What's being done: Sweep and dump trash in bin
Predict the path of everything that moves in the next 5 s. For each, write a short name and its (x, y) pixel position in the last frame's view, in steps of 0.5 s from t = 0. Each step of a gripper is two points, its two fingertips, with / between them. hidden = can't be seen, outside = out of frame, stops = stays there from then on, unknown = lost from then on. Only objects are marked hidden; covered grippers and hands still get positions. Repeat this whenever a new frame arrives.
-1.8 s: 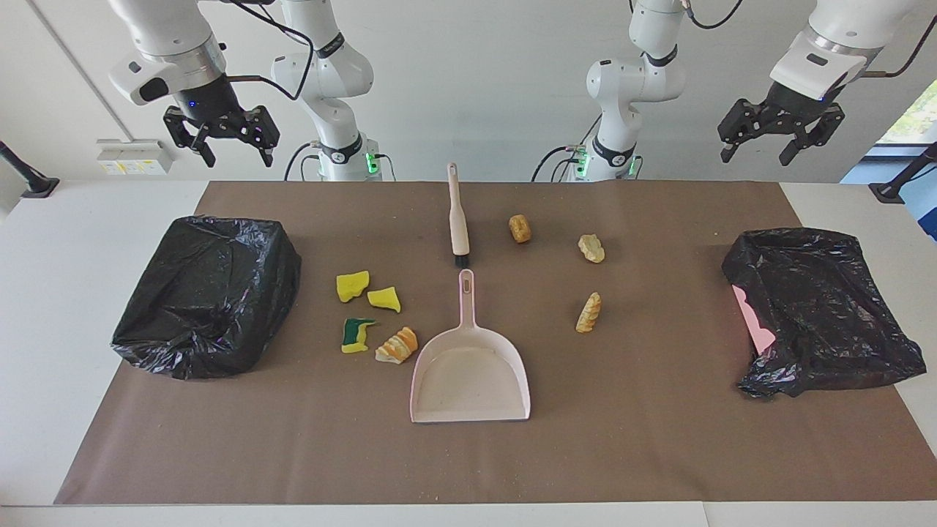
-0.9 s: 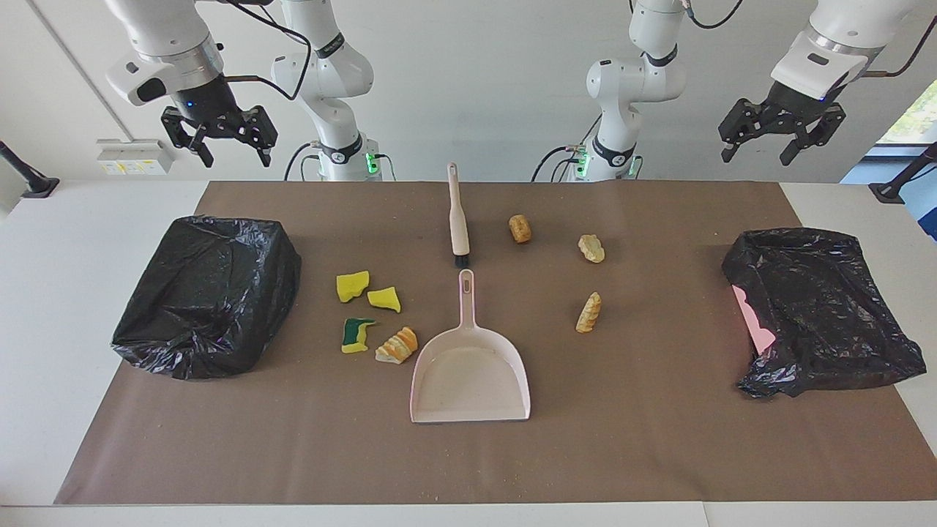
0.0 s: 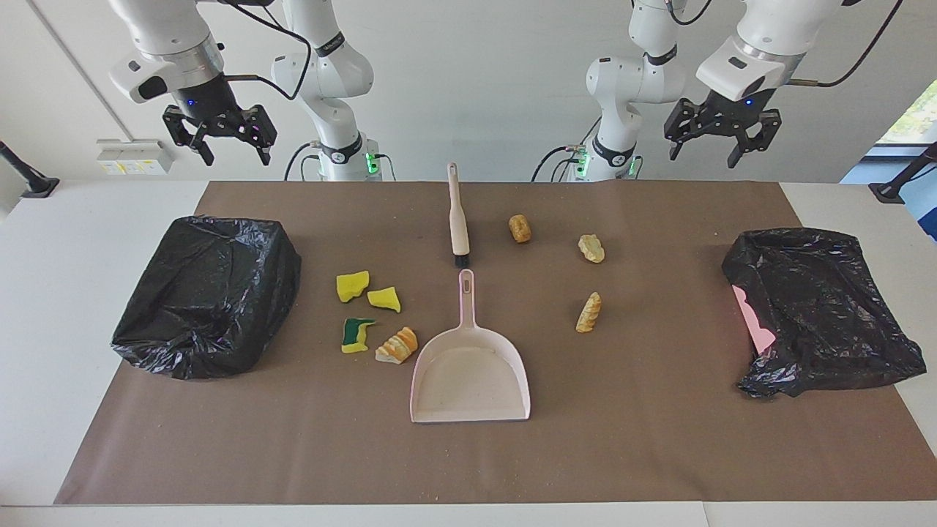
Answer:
beige hand brush: (458, 220) (458, 220) (458, 220) (458, 220) (458, 220) (458, 220) (458, 221) (466, 215) (484, 204) (512, 208) (548, 228)
brown oval bread roll: (520, 228) (520, 228) (520, 228) (520, 228) (520, 228) (520, 228) (520, 228) (520, 228) (520, 228) (528, 234) (558, 253)
robot's left gripper: (676, 157)/(730, 164) (580, 149)/(627, 157) (507, 161)/(549, 166) (457, 176)/(495, 178) (442, 186)/(474, 187) (445, 190)/(473, 190) (449, 195)/(465, 195) (467, 184)/(476, 185) (497, 170)/(505, 172) (528, 178)/(536, 181) (555, 198)/(564, 201)
robot's right gripper: (213, 162)/(266, 162) (214, 162)/(266, 162) (214, 163)/(266, 163) (214, 163)/(266, 163) (215, 163)/(267, 163) (215, 164)/(267, 164) (215, 164)/(267, 164) (215, 164)/(267, 164) (221, 168)/(273, 167) (270, 205)/(321, 203) (349, 267)/(397, 267)

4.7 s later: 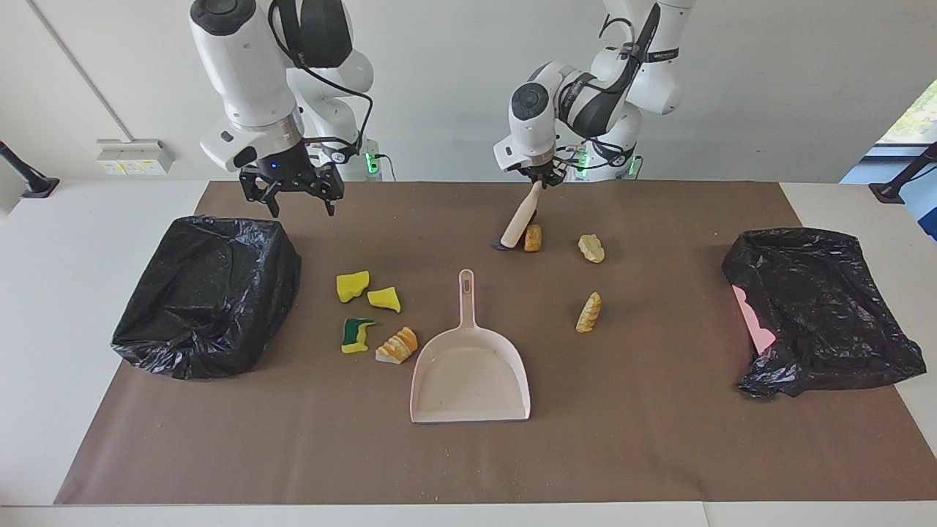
beige hand brush: (523, 212) (561, 237) (572, 229) (598, 220) (612, 212) (594, 219) (576, 232) (580, 239) (582, 241) (552, 238) (525, 227)
pink dustpan: (468, 366) (468, 366) (468, 366) (468, 366) (470, 366) (460, 356) (443, 324) (456, 281) (471, 259) stops
brown oval bread roll: (533, 237) (571, 261) (574, 265) (574, 265) (574, 265) (571, 268) (563, 276) (556, 280) (555, 280) (540, 286) (530, 288)
pale bread piece: (591, 247) (591, 247) (591, 247) (591, 247) (591, 247) (587, 251) (575, 263) (570, 268) (568, 268) (535, 263) (505, 256)
robot's left gripper: (537, 184)/(545, 187) (567, 204)/(576, 207) (575, 196)/(585, 199) (580, 187)/(590, 184) (586, 187)/(594, 182) (562, 199)/(569, 193) (549, 212)/(556, 208) (560, 215)/(569, 212) (563, 216)/(572, 214) (549, 211)/(558, 211) (516, 197)/(525, 199)
robot's right gripper: (284, 217)/(334, 216) (380, 289)/(426, 290) (431, 306)/(474, 304) (440, 306)/(480, 304) (453, 301)/(473, 300) (448, 299)/(461, 297) (390, 264)/(402, 256) (391, 251)/(398, 241) (408, 239)/(412, 229) (418, 240)/(422, 230) (418, 240)/(422, 230)

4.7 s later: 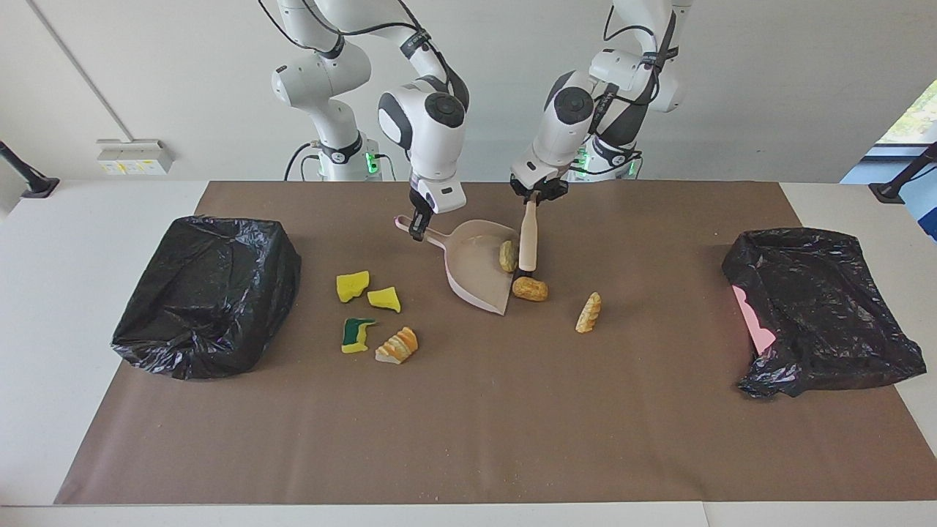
beige hand brush: (529, 231) (521, 223) (590, 262) (622, 297) (616, 310) (540, 271) (519, 261) (528, 259) (541, 254) (546, 248) (525, 225)
pink dustpan: (477, 262) (477, 262) (477, 262) (477, 262) (477, 262) (477, 262) (477, 262) (477, 262) (477, 262) (459, 261) (377, 254)
brown oval bread roll: (530, 288) (530, 288) (530, 288) (530, 288) (530, 288) (495, 270) (478, 263) (474, 262) (474, 262) (453, 260) (373, 250)
pale bread piece: (508, 256) (502, 256) (502, 256) (502, 256) (502, 256) (496, 247) (494, 245) (493, 244) (493, 244) (476, 244) (403, 234)
long ridged bread piece: (589, 312) (589, 312) (589, 312) (589, 312) (589, 312) (521, 279) (501, 270) (499, 268) (499, 268) (479, 269) (399, 262)
robot's left gripper: (527, 203)/(536, 205) (518, 190)/(528, 192) (582, 225)/(592, 227) (642, 267)/(653, 270) (621, 273)/(631, 277) (554, 243)/(562, 248) (528, 228)/(537, 232) (517, 227)/(527, 227) (535, 216)/(545, 216) (536, 213)/(546, 213) (512, 194)/(521, 193)
robot's right gripper: (418, 240)/(422, 230) (418, 240)/(422, 230) (418, 240)/(422, 230) (418, 240)/(422, 230) (418, 240)/(423, 230) (418, 240)/(422, 230) (418, 240)/(422, 230) (418, 240)/(422, 230) (418, 240)/(422, 230) (399, 232)/(405, 223) (307, 213)/(317, 204)

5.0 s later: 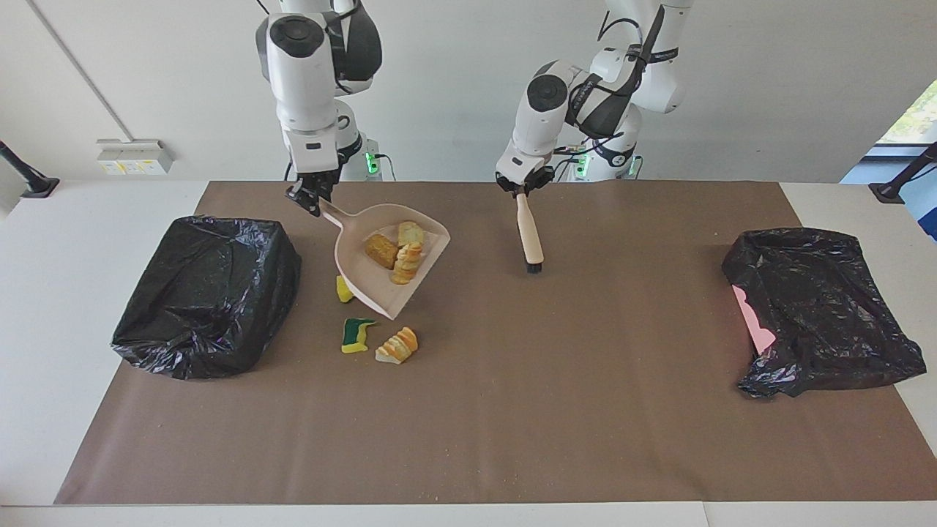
beige hand brush: (527, 227) (498, 201) (498, 199) (496, 198) (496, 198) (496, 198) (496, 198) (496, 198) (496, 198) (496, 198) hidden
pink dustpan: (385, 255) (268, 250) (178, 241) (159, 252) (155, 249) (140, 233) (122, 216) (207, 241) (304, 273) (381, 305) (438, 320)
brown oval bread roll: (381, 250) (267, 245) (181, 233) (163, 246) (203, 249) (211, 253) (216, 258) stops
pale bread piece: (410, 234) (301, 230) (218, 221) (206, 233) (214, 229) (222, 234) (229, 241) stops
long ridged bread piece: (407, 262) (290, 259) (202, 249) (187, 261) (217, 279) (223, 278) stops
robot's left gripper: (514, 196)/(524, 196) (487, 175)/(496, 174) (487, 174)/(496, 173) (478, 184)/(510, 182) (524, 200)/(564, 201) (620, 185)/(670, 190) (702, 152)/(757, 157) (726, 154)/(782, 158) (724, 142)/(778, 146) stops
robot's right gripper: (316, 214)/(325, 205) (196, 203)/(210, 194) (103, 188)/(118, 180) (75, 203)/(88, 195) (68, 218)/(76, 207) (64, 223)/(67, 211) (18, 176)/(26, 165) (94, 176)/(108, 167) (246, 209)/(261, 203) (347, 239)/(362, 235) (415, 255)/(429, 253)

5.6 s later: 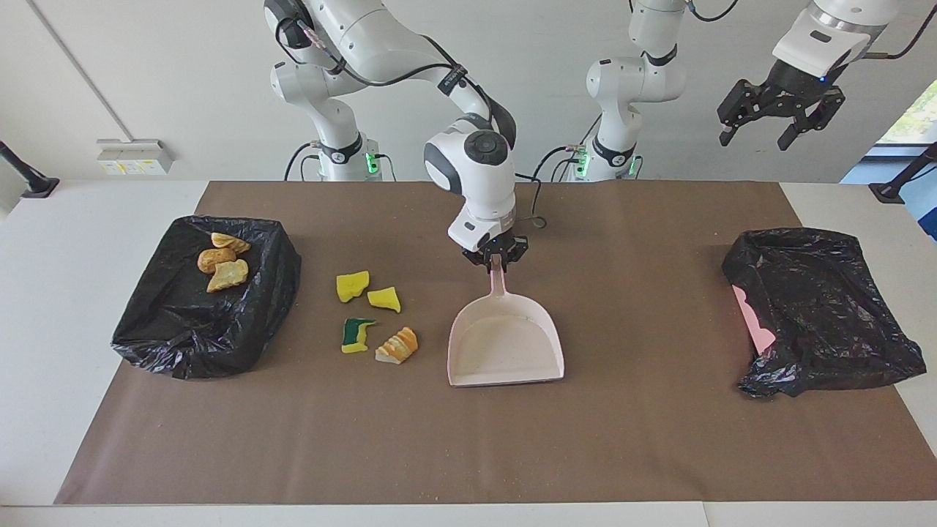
beige hand brush: hidden hidden (496, 198) (496, 198) (496, 198) (496, 198) (495, 198) (494, 198) (484, 197) (449, 198) (406, 223)
pink dustpan: (504, 334) (504, 337) (504, 337) (504, 337) (504, 337) (504, 337) (504, 337) (504, 337) (502, 335) (499, 330) (499, 302)
robot's left gripper: (726, 142)/(781, 145) (726, 142)/(781, 145) (723, 141)/(777, 145) (701, 146)/(757, 151) (592, 200)/(642, 206) (509, 247)/(553, 252) (484, 270)/(523, 274) (485, 274)/(524, 277) (495, 278)/(512, 279) (508, 270)/(521, 273) (539, 250)/(549, 259)
robot's right gripper: (490, 271)/(503, 270) (479, 274)/(512, 272) (467, 237)/(507, 235) (476, 181)/(512, 176) (471, 164)/(504, 158) (475, 165)/(506, 159) (470, 166)/(497, 161) (482, 170)/(491, 169) (470, 167)/(479, 165) (439, 163)/(449, 162) (401, 185)/(411, 185)

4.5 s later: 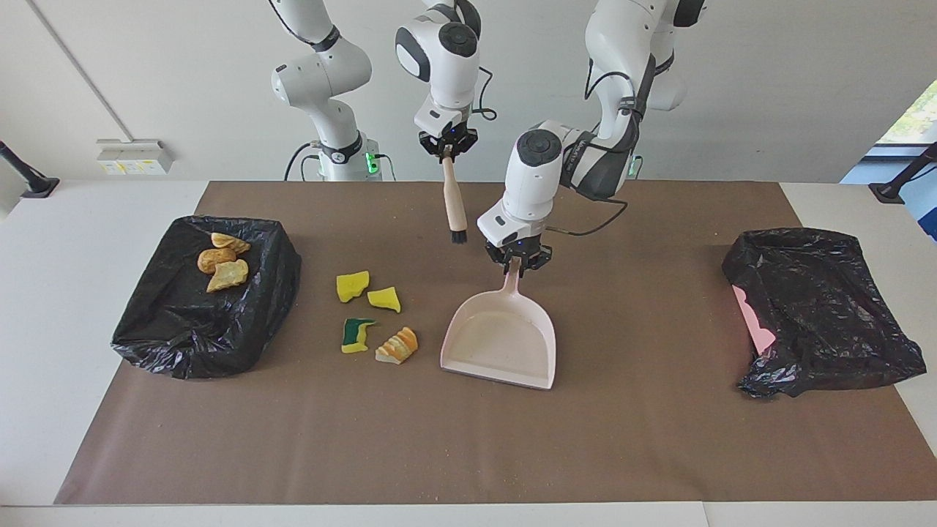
beige hand brush: (452, 196) (410, 221) (362, 258) (331, 299) (346, 310) (406, 293) (453, 277) (407, 268) (356, 271) (324, 271) (368, 267)
pink dustpan: (499, 332) (499, 305) (489, 298) (484, 294) (483, 292) stops
orange striped croissant piece: (397, 346) (397, 346) (397, 346) (397, 346) (397, 346) (448, 313) (490, 290) stops
green and yellow sponge piece: (356, 335) (356, 335) (356, 335) (356, 335) (365, 332) (420, 310) (470, 291) (422, 286) (396, 285) (395, 285) (428, 281)
yellow sponge wedge: (385, 299) (385, 299) (385, 299) (385, 299) (385, 299) (450, 284) (501, 274) stops
yellow sponge chunk: (351, 285) (351, 285) (351, 285) (351, 285) (351, 285) (351, 285) (351, 285) (351, 285) (351, 285) (351, 285) (395, 283)
robot's left gripper: (506, 273)/(519, 276) (539, 251)/(549, 259) (530, 252)/(539, 261) stops
robot's right gripper: (442, 161)/(452, 161) (405, 183)/(416, 182) (356, 213)/(368, 213) (321, 256)/(333, 255) (325, 268)/(336, 266) (385, 257)/(395, 254) (439, 236)/(448, 232) (394, 222)/(405, 221) (357, 225)/(368, 225) (314, 225)/(325, 225) (356, 225)/(367, 224)

